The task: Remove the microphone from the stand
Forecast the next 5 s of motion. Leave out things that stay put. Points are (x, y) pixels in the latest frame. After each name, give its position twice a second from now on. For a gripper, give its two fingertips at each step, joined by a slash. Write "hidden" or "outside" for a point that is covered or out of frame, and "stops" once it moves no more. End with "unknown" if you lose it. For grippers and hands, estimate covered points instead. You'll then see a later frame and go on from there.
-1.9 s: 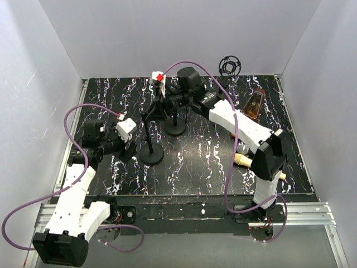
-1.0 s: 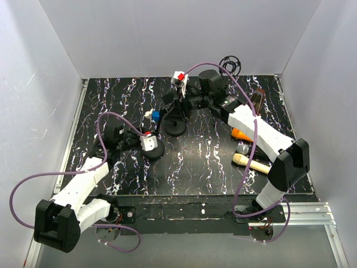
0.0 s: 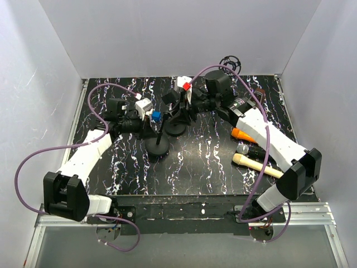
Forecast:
black round-base microphone stand: (159, 137) (159, 141) (159, 141) (159, 141) (159, 140) (155, 132) (156, 136) (156, 138) (156, 140) (159, 139) (175, 145)
robot's left gripper: (156, 134)/(157, 135) (155, 140)/(155, 134) (135, 128)/(142, 132) (153, 131)/(155, 141) (155, 135)/(155, 137) (154, 130)/(155, 130) (147, 130)/(149, 121) (149, 129)/(154, 141) (153, 135)/(154, 141) (156, 137)/(158, 139) (164, 132)/(165, 132)
robot's right gripper: (168, 121)/(169, 114) (169, 130)/(169, 122) (169, 130)/(169, 123) (169, 130)/(169, 123) (169, 129)/(169, 122) (171, 127)/(171, 120) (170, 129)/(170, 122) (169, 129)/(169, 122) (169, 129)/(169, 123) (170, 124)/(170, 117) (177, 125)/(178, 118)

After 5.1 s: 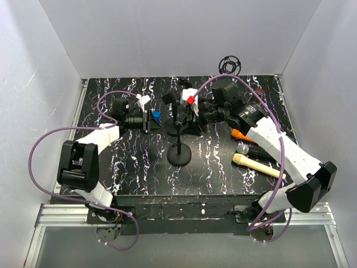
black round-base microphone stand: (179, 147) (183, 144) (187, 142) (187, 142) (187, 142) (187, 142) (187, 141) (179, 141) (179, 145) (180, 152) (180, 152)
robot's left gripper: (164, 132)/(167, 132) (161, 125)/(165, 127) (183, 118)/(185, 125) (187, 120)/(187, 124) (185, 128)/(186, 131) (178, 142)/(180, 153) (182, 138)/(184, 142) (178, 134)/(179, 134) (172, 135)/(176, 130) (155, 131)/(160, 125) (142, 113)/(155, 114)
robot's right gripper: (179, 131)/(180, 124) (186, 128)/(188, 121) (184, 127)/(185, 120) (185, 125)/(186, 119) (180, 128)/(181, 121) (180, 127)/(180, 120) (180, 126)/(180, 119) (185, 133)/(187, 128) (184, 138)/(186, 133) (181, 148)/(183, 140) (193, 131)/(200, 117)

